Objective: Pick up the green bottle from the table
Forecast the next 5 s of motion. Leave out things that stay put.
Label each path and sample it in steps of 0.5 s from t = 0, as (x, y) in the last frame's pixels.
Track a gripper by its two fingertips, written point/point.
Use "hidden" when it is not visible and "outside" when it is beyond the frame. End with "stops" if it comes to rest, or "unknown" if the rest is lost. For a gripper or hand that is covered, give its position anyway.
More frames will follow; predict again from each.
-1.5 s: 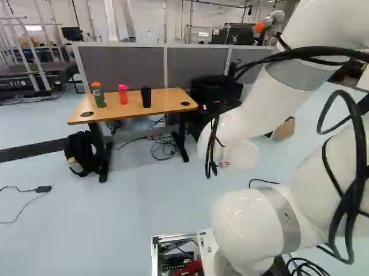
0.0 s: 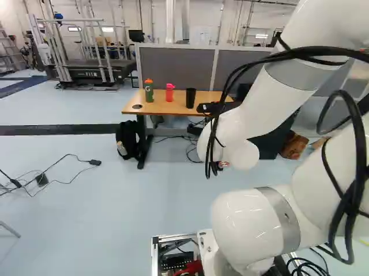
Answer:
green bottle with orange cap: (149, 91) (162, 95) (175, 99) (187, 106) (197, 111) (199, 113) (199, 113) hidden hidden hidden hidden
robot's right gripper: (189, 123)/(214, 122) (189, 123)/(214, 122) (189, 123)/(214, 122) (189, 123)/(214, 122) (188, 122)/(213, 121) (186, 120)/(210, 119) (184, 116)/(207, 116) (183, 113)/(204, 112) (185, 109)/(205, 109) stops

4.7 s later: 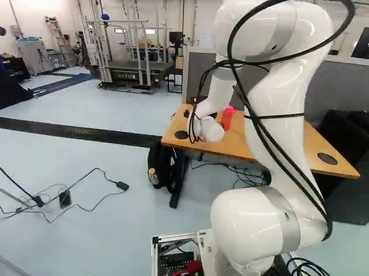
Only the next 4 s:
green bottle with orange cap: hidden hidden hidden hidden (205, 105) (206, 104) (206, 107) (207, 114) (207, 118)
robot's right gripper: (186, 109)/(206, 110) (188, 108)/(200, 108) (191, 107)/(200, 107) (192, 105)/(202, 105) (193, 102)/(204, 102) (194, 100)/(205, 101) (194, 104)/(205, 104) (194, 112)/(205, 112) (195, 119)/(206, 119)

